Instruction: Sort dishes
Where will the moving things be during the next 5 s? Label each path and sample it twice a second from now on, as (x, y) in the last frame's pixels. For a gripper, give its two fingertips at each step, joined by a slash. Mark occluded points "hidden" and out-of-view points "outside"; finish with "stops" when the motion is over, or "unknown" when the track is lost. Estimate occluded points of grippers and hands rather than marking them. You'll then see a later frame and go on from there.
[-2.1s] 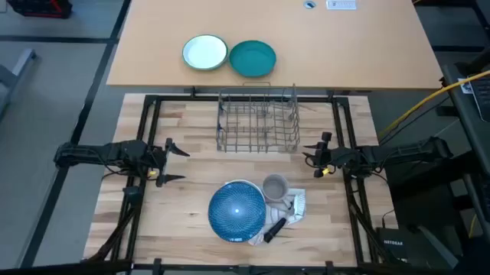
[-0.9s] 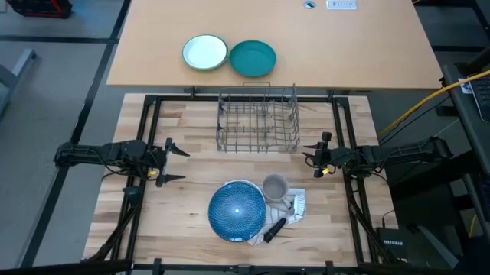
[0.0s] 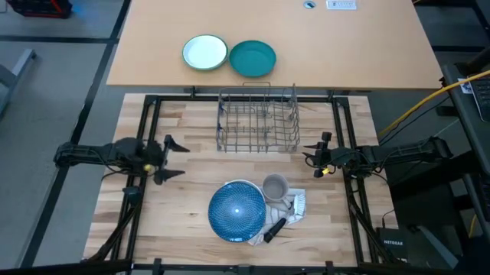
robot's left gripper: (190, 152)/(186, 172) (164, 130)/(156, 154) (188, 137)/(181, 149) (197, 174)/(200, 176) (200, 190)/(204, 191) (210, 204)/(217, 208) (213, 207)/(220, 211) (212, 207)/(218, 209) (212, 208)/(217, 209) (216, 209)/(216, 209) (218, 209)/(218, 209)

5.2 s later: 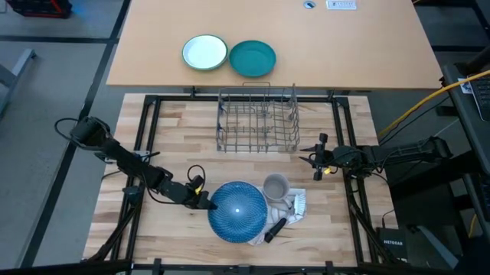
blue patterned plate: (237, 212) (236, 192) (229, 155) (217, 106) (221, 89) (234, 94) (235, 92) (235, 94) (236, 100) (233, 101) (227, 100)
robot's left gripper: (216, 208)/(216, 208) (215, 197)/(215, 197) (211, 152)/(211, 152) (199, 112)/(199, 112) (201, 98)/(201, 98) (219, 106)/(219, 106) (219, 103)/(219, 103) (219, 105)/(219, 105) (220, 112)/(220, 112) (222, 118)/(222, 118) (219, 116)/(219, 116)
robot's right gripper: (299, 157)/(300, 151) (299, 157)/(300, 151) (299, 157)/(300, 151) (299, 157)/(300, 151) (299, 157)/(300, 151) (299, 157)/(300, 151) (297, 155)/(298, 149) (299, 141)/(302, 136) (303, 133)/(306, 127) (298, 134)/(302, 129) (294, 137)/(297, 131)

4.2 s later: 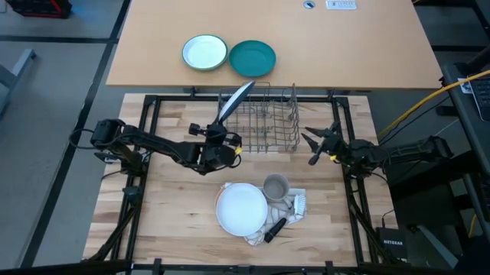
blue patterned plate: (237, 102) (231, 101) (225, 99) stops
robot's left gripper: (221, 114)/(221, 114) (223, 121)/(223, 121) (206, 108)/(206, 108) (196, 107)/(196, 107) (208, 113)/(208, 113) stops
robot's right gripper: (301, 134)/(304, 129) (295, 136)/(299, 130) (294, 136)/(297, 131) (295, 135)/(298, 129) (298, 130)/(302, 126) (301, 123)/(305, 118) (293, 122)/(298, 118) (294, 120)/(300, 116) (296, 121)/(301, 118) (296, 120)/(300, 119) (296, 121)/(296, 121)

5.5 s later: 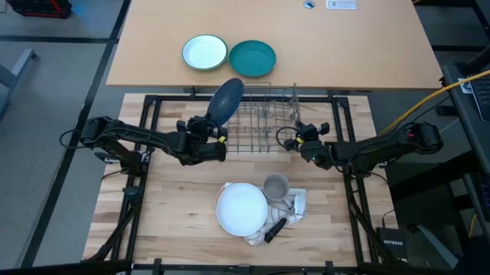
blue patterned plate: (225, 103) (226, 101) (233, 101) (229, 97) (226, 97) (223, 100) (220, 102) (218, 104) (218, 105) (219, 110) (218, 113)
wire dish rack: (259, 121) (268, 125) (266, 122) (260, 122) (255, 123) (252, 126) (248, 129) stops
robot's left gripper: (208, 113)/(208, 113) (211, 112)/(211, 112) (217, 112)/(217, 112) (214, 107)/(214, 107) (210, 107)/(210, 107) (206, 108)/(206, 108) (205, 111)/(205, 111) (203, 110)/(203, 110) (205, 113)/(205, 113) (207, 120)/(207, 120) (207, 131)/(211, 133)
robot's right gripper: (298, 121)/(298, 120) (310, 120)/(310, 120) (304, 122)/(305, 121) (296, 124)/(298, 124) (288, 130)/(290, 129) (279, 137)/(280, 136) (275, 143)/(276, 142) (271, 149)/(272, 147) stops

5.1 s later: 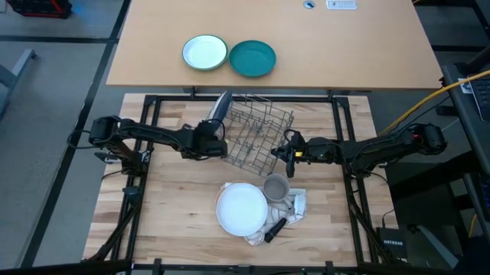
robot's left gripper: (206, 131)/(212, 133) (200, 126)/(207, 129) (197, 127)/(204, 131) (205, 159)/(209, 165) (208, 186)/(212, 192) (219, 193)/(223, 199) (223, 191)/(226, 194) (225, 193)/(226, 194) (224, 193)/(226, 196) (224, 194)/(226, 196) (226, 196)/(226, 196)

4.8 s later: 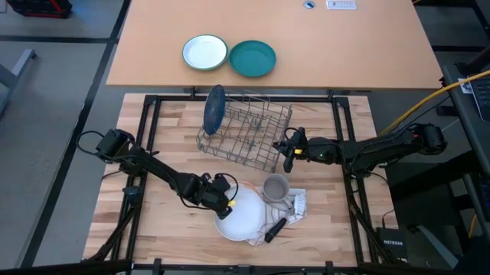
white plate: (240, 214) (241, 213) (239, 199) (234, 163) (230, 127) (228, 106) (230, 107) (231, 108) (234, 114) (240, 121) (237, 115)
wire dish rack: (246, 131) (246, 131) (246, 131) (246, 132) (247, 133) (248, 135) (249, 137) (248, 137) (248, 137) (247, 138) (246, 140)
robot's left gripper: (225, 195)/(226, 197) (227, 196)/(227, 196) (226, 180)/(226, 180) (209, 125)/(209, 125) (199, 102)/(199, 102) (206, 101)/(206, 101) (209, 101)/(209, 101) (213, 100)/(213, 100) (215, 105)/(215, 105) (224, 117)/(224, 117) (220, 105)/(220, 105)
robot's right gripper: (273, 145)/(274, 143) (273, 145)/(274, 143) (273, 144)/(274, 143) (273, 144)/(274, 143) (272, 149)/(272, 147) (270, 156)/(270, 154) (270, 161)/(270, 159) (270, 154)/(270, 152) (270, 160)/(270, 158) (268, 163)/(268, 161) (268, 165)/(267, 163)

